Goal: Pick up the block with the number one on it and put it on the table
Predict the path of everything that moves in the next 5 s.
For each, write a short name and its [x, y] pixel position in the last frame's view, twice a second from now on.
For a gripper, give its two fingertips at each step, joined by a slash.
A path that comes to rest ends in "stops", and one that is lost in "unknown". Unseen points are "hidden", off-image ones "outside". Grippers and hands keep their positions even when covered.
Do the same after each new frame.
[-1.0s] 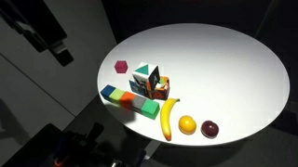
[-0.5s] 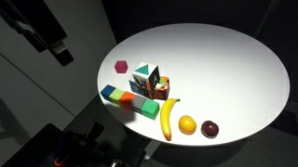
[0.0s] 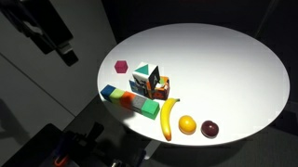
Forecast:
gripper: [73, 65]/[51, 54] [90, 61]/[69, 53] [109, 58]/[89, 52] [128, 56]/[109, 51] [145, 60]/[126, 55] [153, 63]/[133, 58] [153, 63]/[133, 58] [151, 63]/[131, 59] [152, 63]/[133, 60] [154, 69]/[135, 66] [155, 74]/[136, 71]

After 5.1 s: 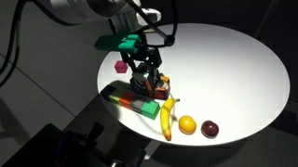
white and black soft block: [146, 77] [149, 77] [147, 73] [145, 66] [148, 59] [156, 59] [156, 64] [157, 70] [157, 74] stops
orange number six block: [159, 88] [167, 88] stops
gripper: [155, 75]/[136, 72] [153, 80]/[138, 77] [148, 76]/[139, 74] [142, 67]/[137, 66] [146, 60]/[141, 59] [155, 60]/[152, 59] [158, 63]/[155, 62] [163, 64]/[150, 60] [158, 61]/[142, 56] [151, 59]/[134, 56] [144, 57]/[127, 54]

